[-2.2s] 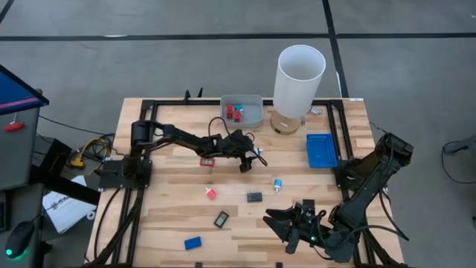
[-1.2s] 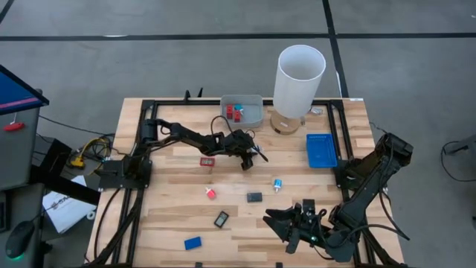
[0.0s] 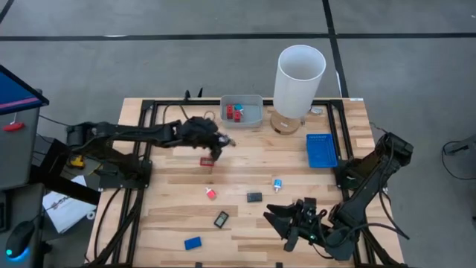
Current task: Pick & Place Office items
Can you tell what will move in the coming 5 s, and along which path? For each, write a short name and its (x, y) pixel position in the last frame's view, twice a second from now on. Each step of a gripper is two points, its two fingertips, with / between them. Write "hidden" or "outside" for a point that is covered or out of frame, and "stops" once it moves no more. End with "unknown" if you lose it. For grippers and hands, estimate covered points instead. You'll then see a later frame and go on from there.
small black and white bottle: (224, 139) (245, 113) (248, 107) (248, 107) hidden (245, 115) stops
robot's left gripper: (225, 139)/(227, 143) (247, 114)/(250, 116) (248, 106)/(252, 108) (247, 106)/(251, 108) (245, 103)/(253, 107) (239, 111)/(242, 117) (207, 139)/(209, 144) (196, 181)/(195, 188) (215, 194)/(209, 206) (216, 192)/(209, 205) (217, 187)/(210, 199)

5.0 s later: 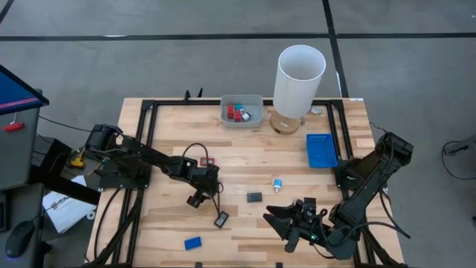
small pink and white bottle: hidden hidden hidden (216, 182) (224, 154) (247, 126) (256, 92) (253, 100) (250, 106) stops
robot's left gripper: (216, 187)/(210, 199) (213, 190)/(210, 198) (217, 192)/(216, 199) (219, 186)/(220, 192) (228, 152)/(231, 156) (247, 126)/(250, 128) (256, 94)/(261, 95) (251, 102)/(255, 103) (247, 106)/(252, 108) (244, 104)/(249, 106) (245, 102)/(250, 105)

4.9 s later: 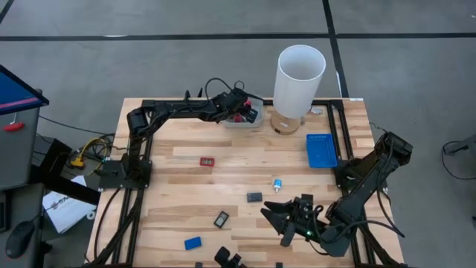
robot's left gripper: (245, 103)/(250, 106) (244, 100)/(251, 104) (237, 110)/(244, 115) (216, 144)/(220, 151) (200, 160)/(201, 168) (199, 164)/(200, 174) (198, 167)/(199, 177) (196, 172)/(196, 182) (196, 172)/(196, 182) (196, 172)/(196, 182) (196, 176)/(196, 185)
robot's right gripper: (261, 208)/(264, 202) (261, 208)/(264, 202) (263, 202)/(266, 197) (254, 196)/(261, 192) (278, 175)/(289, 175) (278, 167)/(293, 168) (268, 181)/(283, 182) (271, 186)/(285, 187) (271, 182)/(283, 184) (271, 184)/(276, 184) (247, 180)/(251, 180)

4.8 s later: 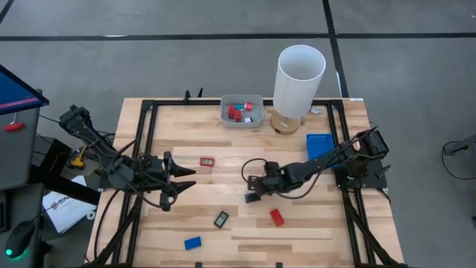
small blue and white bottle: hidden hidden (227, 152) hidden hidden hidden hidden hidden hidden hidden (248, 114)
robot's left gripper: (196, 172)/(197, 182) (194, 179)/(194, 187) (191, 180)/(191, 186) (191, 180)/(191, 185) (191, 179)/(191, 185) (191, 180)/(191, 184) (191, 179)/(191, 184) (191, 180)/(191, 185) (191, 182)/(191, 187) (189, 188)/(188, 194) (184, 196)/(183, 203)
robot's right gripper: (258, 185)/(263, 186) (236, 162)/(240, 161) (225, 149)/(230, 147) (226, 117)/(231, 116) (236, 104)/(241, 104) (238, 106)/(243, 105) (241, 105)/(247, 104) (241, 106)/(248, 105) (239, 107)/(248, 106) (223, 146)/(232, 143) (241, 210)/(250, 206)

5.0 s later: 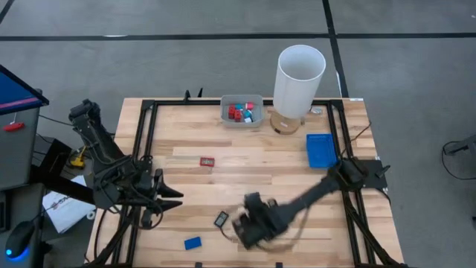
robot's right gripper: (241, 210)/(250, 206) (262, 246)/(271, 241) (268, 222)/(279, 214) (271, 222)/(285, 215) (271, 223)/(285, 216) (272, 223)/(286, 217) (275, 223)/(285, 218) (268, 227)/(275, 224) (271, 208)/(278, 205) (290, 170)/(299, 167) (318, 150)/(326, 151)

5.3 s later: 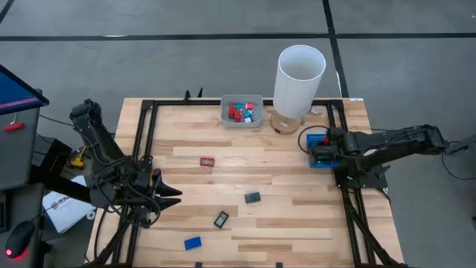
small red box: (326, 142) hidden hidden hidden (317, 148) stops
robot's left gripper: (182, 193)/(181, 200) (184, 190)/(183, 196) (184, 190)/(183, 196) (184, 190)/(183, 196) (184, 190)/(183, 196) (184, 190)/(183, 196) (182, 196)/(181, 203) (185, 209)/(184, 219) stops
robot's right gripper: (320, 147)/(328, 149) (319, 142)/(327, 143) (318, 138)/(326, 140) (317, 141)/(325, 143) (316, 144)/(324, 145) (313, 143)/(324, 145) (277, 171)/(285, 171) (258, 216)/(263, 207) (252, 209)/(251, 197) (253, 204)/(252, 192) (258, 205)/(257, 194)

